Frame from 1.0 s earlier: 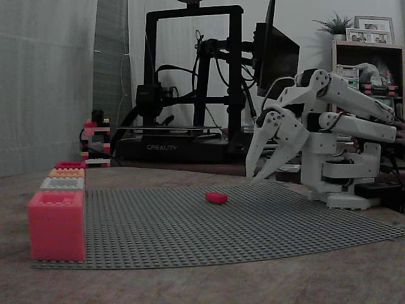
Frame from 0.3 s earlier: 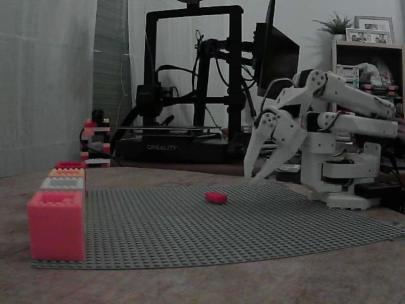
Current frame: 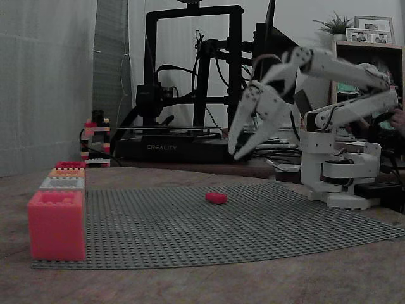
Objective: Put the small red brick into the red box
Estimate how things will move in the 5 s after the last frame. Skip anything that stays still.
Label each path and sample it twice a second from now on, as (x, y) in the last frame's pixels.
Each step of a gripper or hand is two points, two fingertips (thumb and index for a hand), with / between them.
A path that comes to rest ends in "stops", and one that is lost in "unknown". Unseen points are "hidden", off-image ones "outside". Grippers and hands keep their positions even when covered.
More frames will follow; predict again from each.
small red brick: (216, 198) (216, 198) (216, 198) (216, 198) (200, 187) (173, 169) (104, 124) (82, 135) (75, 149) hidden hidden
human hand on the left: (347, 127)/(345, 130) (350, 125)/(343, 130) (346, 130)/(339, 134) (346, 133)/(339, 137) (342, 127)/(336, 131) (337, 116)/(332, 119) (330, 114)/(327, 117) outside outside outside (328, 101)/(323, 105)
human hand on the right: (392, 115)/(390, 111) (385, 108)/(382, 102) (382, 103)/(380, 98) (379, 101)/(378, 97) (378, 100)/(376, 96) (376, 99)/(374, 95) (368, 96)/(364, 92) (361, 98)/(356, 96) (359, 99)/(354, 98) (368, 95)/(364, 92) (377, 98)/(374, 95)
gripper: (233, 157)/(233, 157) (232, 172)/(224, 171) (226, 188)/(208, 186) (221, 195)/(203, 195) (219, 197)/(213, 197) (189, 179)/(183, 177) (109, 130)/(105, 125) (85, 139)/(81, 133) (79, 153)/(75, 147) (81, 155)/(81, 155) (134, 130)/(134, 130)

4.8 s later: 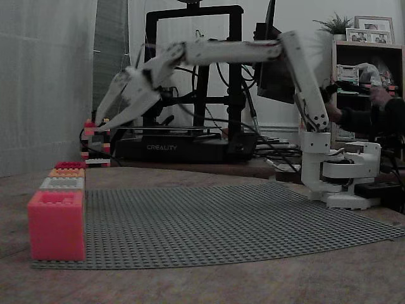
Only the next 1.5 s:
human hand on the right: (373, 92)/(370, 89) (383, 106)/(380, 102) (393, 119)/(391, 116) (399, 127)/(397, 123)
gripper: (98, 129)/(98, 129) (210, 166)/(210, 166) (244, 178)/(244, 178) (252, 183)/(252, 183)

